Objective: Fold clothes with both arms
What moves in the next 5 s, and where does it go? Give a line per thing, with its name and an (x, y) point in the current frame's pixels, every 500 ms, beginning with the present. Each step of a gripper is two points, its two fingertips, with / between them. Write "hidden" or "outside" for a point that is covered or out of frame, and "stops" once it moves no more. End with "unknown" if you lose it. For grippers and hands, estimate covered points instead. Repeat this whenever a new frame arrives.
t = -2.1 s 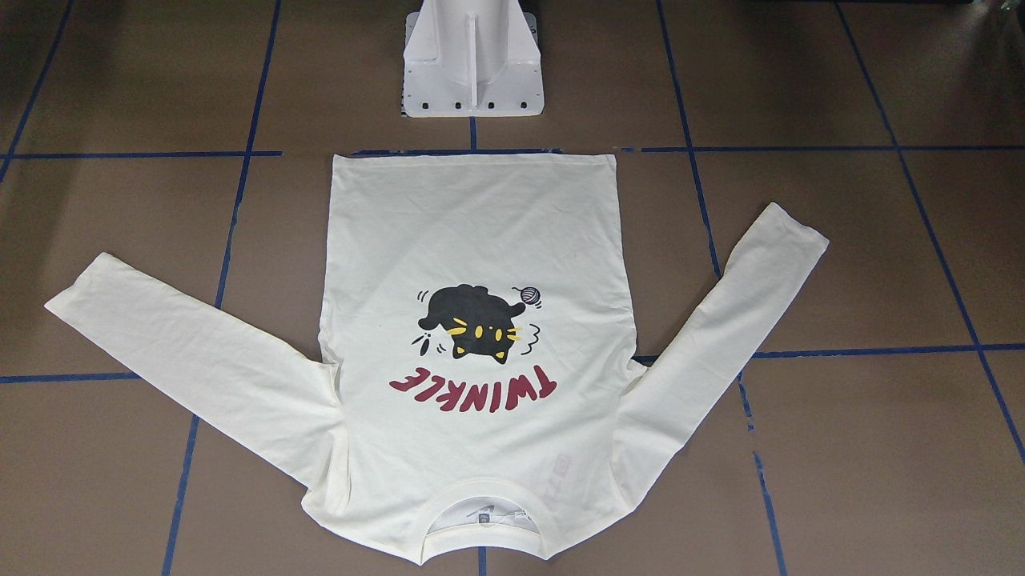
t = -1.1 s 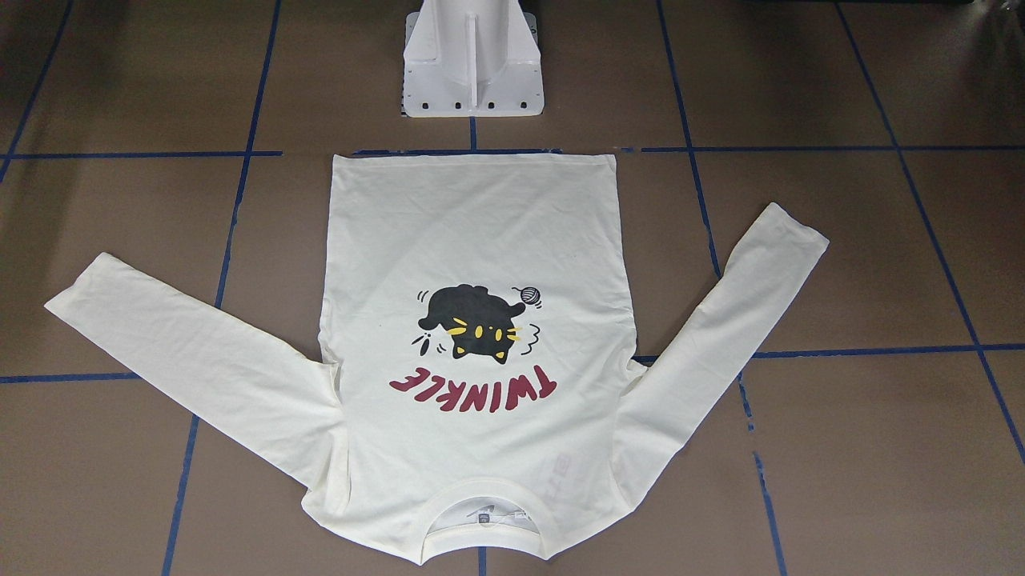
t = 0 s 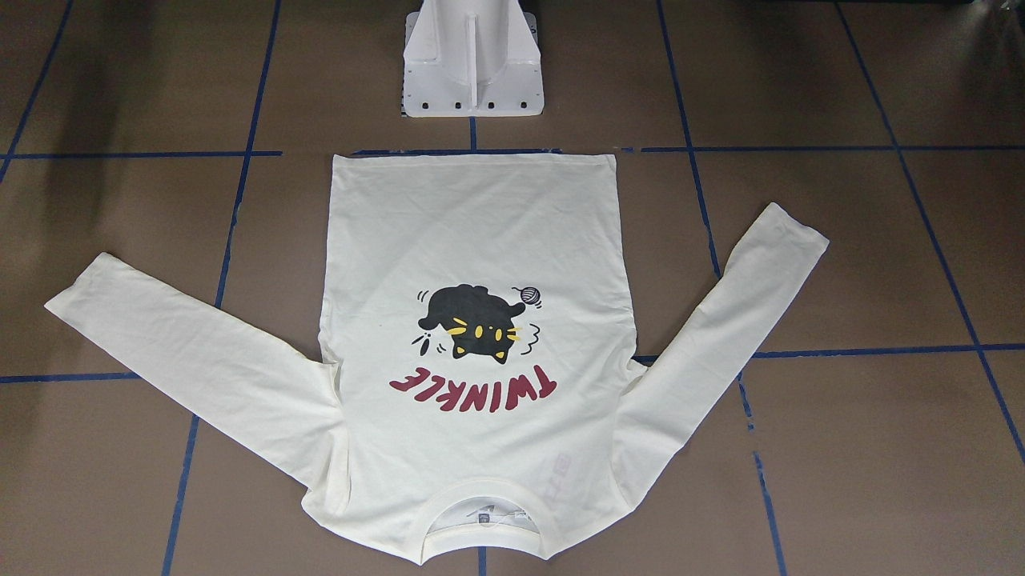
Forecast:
white long-sleeve shirt: (464, 355) (464, 355) (464, 355) (465, 356) (465, 356) (467, 357) (484, 358) (500, 358) (506, 354) stops
robot's right gripper: (43, 235)/outside (101, 270)/(40, 276) (102, 284)/(42, 289) (108, 287)/(60, 291) (95, 288)/(90, 289) (105, 294)/(102, 295) (199, 334)/(196, 335) (377, 360)/(374, 361) (523, 296)/(520, 298) (553, 287)/(551, 289) (582, 280)/(580, 281)

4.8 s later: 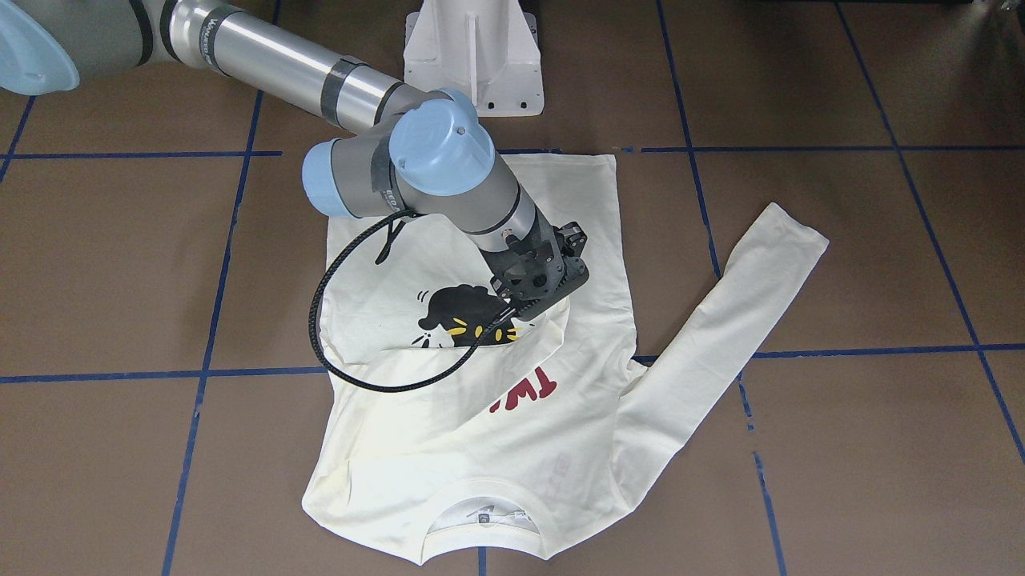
robot's left gripper: outside outside outside outside/(1009, 277) (920, 244)/(875, 253) (831, 220)/(793, 236) (824, 222)/(787, 239) (820, 222)/(785, 238) (809, 228)/(788, 237) (792, 232)/(791, 232) (773, 234)/(772, 234)
robot's right gripper: (569, 285)/(567, 286) (600, 270)/(597, 272) (630, 252)/(600, 270) (572, 286)/(512, 302) (375, 335)/(306, 349) (248, 360)/(174, 375) (230, 361)/(156, 377) (230, 361)/(156, 376) (230, 360)/(156, 376) (225, 359)/(151, 375) (170, 347)/(96, 359)

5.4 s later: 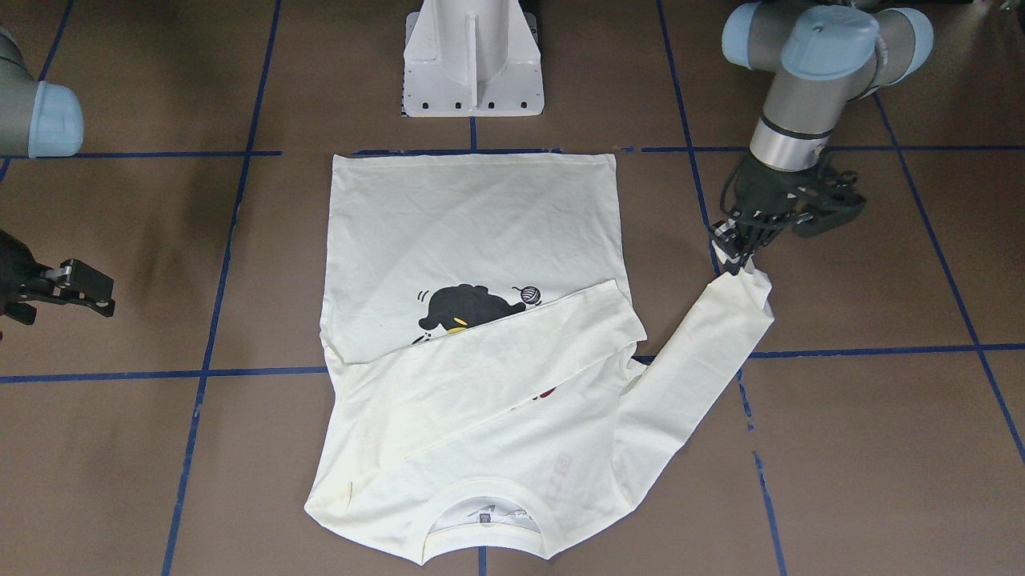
white long-sleeve shirt: (503, 357) (488, 358) (482, 357) stops
robot's left gripper: (732, 275)/(731, 275) (585, 328)/(585, 329) (436, 278)/(435, 278) (383, 266)/(382, 266) (344, 266)/(337, 266) (365, 258)/(314, 256) (445, 255)/(386, 249) (574, 232)/(516, 226) (653, 196)/(595, 187) (660, 189)/(602, 179) (662, 189)/(603, 179)
robot's right gripper: (113, 312)/(41, 320) (85, 291)/(16, 298) (83, 290)/(14, 297) (81, 292)/(13, 298) (84, 292)/(16, 298) (91, 290)/(24, 297) (137, 273)/(72, 279) (256, 238)/(198, 240) (341, 190)/(289, 190) (360, 169)/(311, 166) (363, 166)/(323, 163)

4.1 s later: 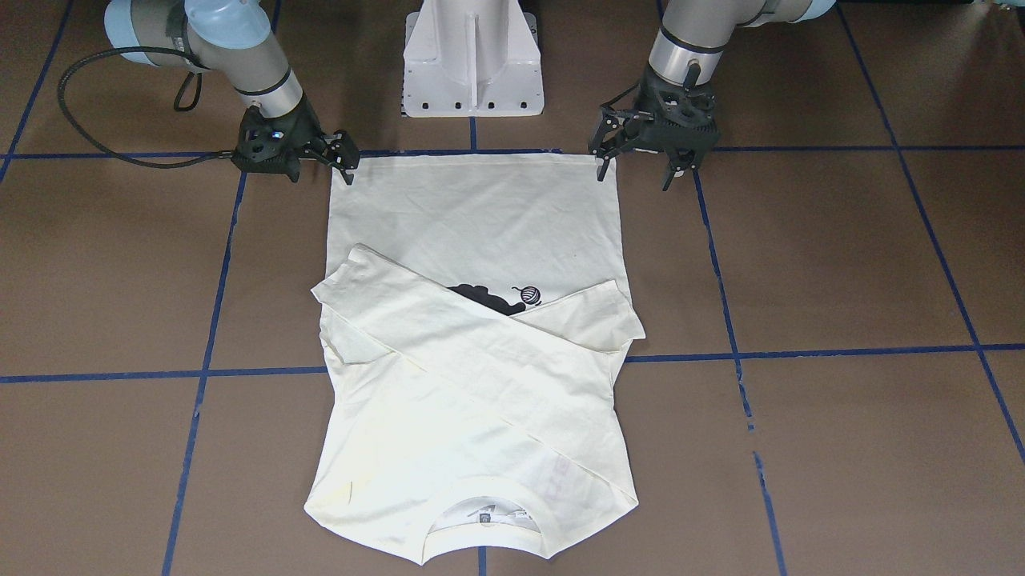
white long-sleeve shirt: (474, 355) (474, 355) (474, 355) (474, 355) (474, 355) (474, 355) (474, 355) (474, 355) (476, 346) (479, 336) (482, 325)
robot's left gripper: (658, 192)/(600, 182) (661, 188)/(602, 179) (662, 189)/(604, 180) (666, 191)/(607, 182) (669, 194)/(609, 185) (662, 185)/(609, 184) (622, 150)/(577, 157) (626, 161)/(587, 171) (617, 168)/(599, 173) (606, 166)/(605, 167) (611, 132)/(609, 132)
robot's right gripper: (349, 183)/(298, 181) (362, 166)/(316, 163) (359, 168)/(326, 166) (344, 177)/(332, 176) (339, 176)/(339, 176) (345, 167)/(344, 167) (346, 162)/(346, 162) (346, 163)/(346, 163) (345, 164)/(345, 164) (345, 163)/(345, 163) (338, 139)/(337, 139)

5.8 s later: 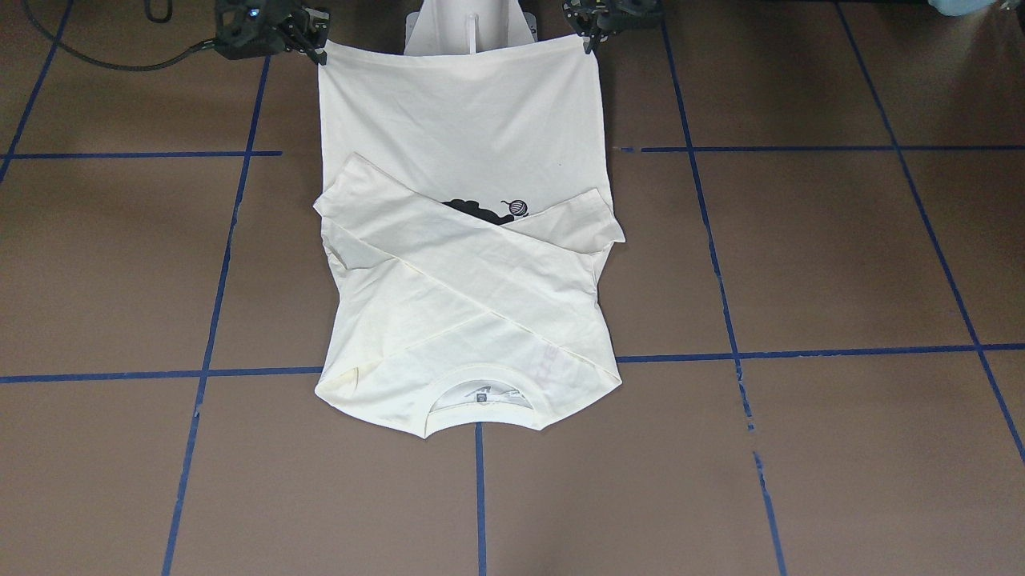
white long-sleeve shirt: (466, 235) (467, 250) (468, 277) (469, 306) (469, 324) stops
robot's left gripper: (588, 53)/(587, 53) (589, 80)/(587, 80) (620, 150)/(619, 150) (640, 240)/(638, 240) (655, 324)/(653, 324) (650, 356)/(649, 356) (646, 358)/(644, 358) (673, 355)/(636, 362) (707, 333)/(649, 341) (711, 321)/(653, 327) (712, 317)/(654, 324)
robot's right gripper: (324, 62)/(323, 62) (329, 105)/(329, 105) (320, 208)/(319, 208) (301, 315)/(300, 315) (303, 383)/(303, 383) (303, 403)/(303, 403) (310, 404)/(309, 404) (329, 398)/(287, 401) (350, 323)/(291, 334) (339, 266)/(285, 277) (341, 260)/(307, 267)

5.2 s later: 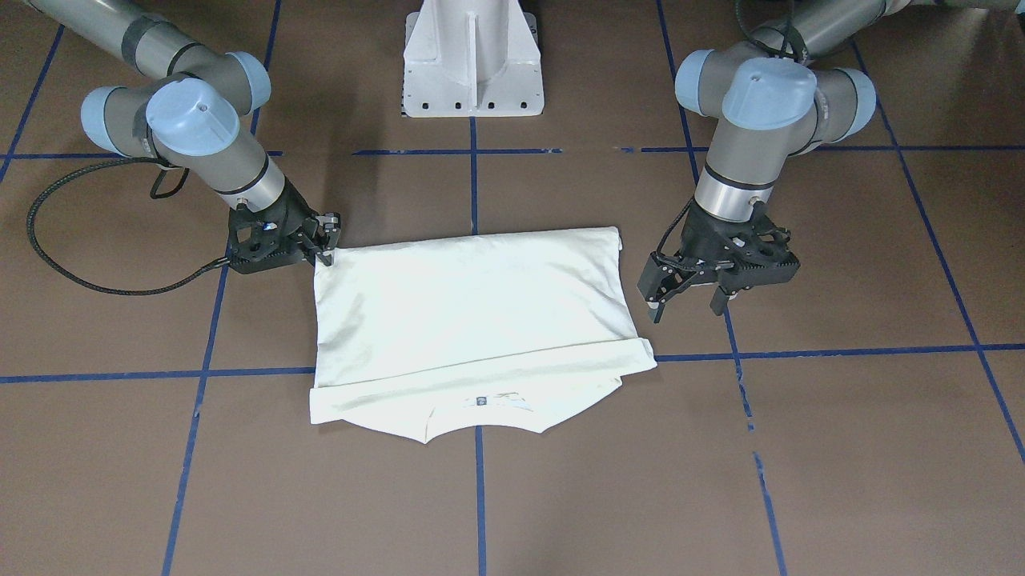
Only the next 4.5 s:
white long-sleeve shirt: (471, 328) (435, 286) (398, 244) (390, 233) (389, 232) (389, 232) (389, 232) (405, 253) (429, 284) (454, 315)
robot's left gripper: (711, 316)/(653, 323) (709, 311)/(650, 316) (697, 302)/(638, 305) (648, 266)/(593, 265) (579, 217)/(532, 222) (561, 206)/(521, 214) (556, 216)/(523, 223) (543, 229)/(535, 231) (558, 268)/(555, 269) (575, 391)/(571, 392)
robot's right gripper: (333, 261)/(317, 264) (316, 222)/(315, 222) (311, 127)/(310, 127) (330, 97)/(304, 107) (347, 121)/(297, 143) (355, 130)/(303, 153) (352, 137)/(301, 159) stops

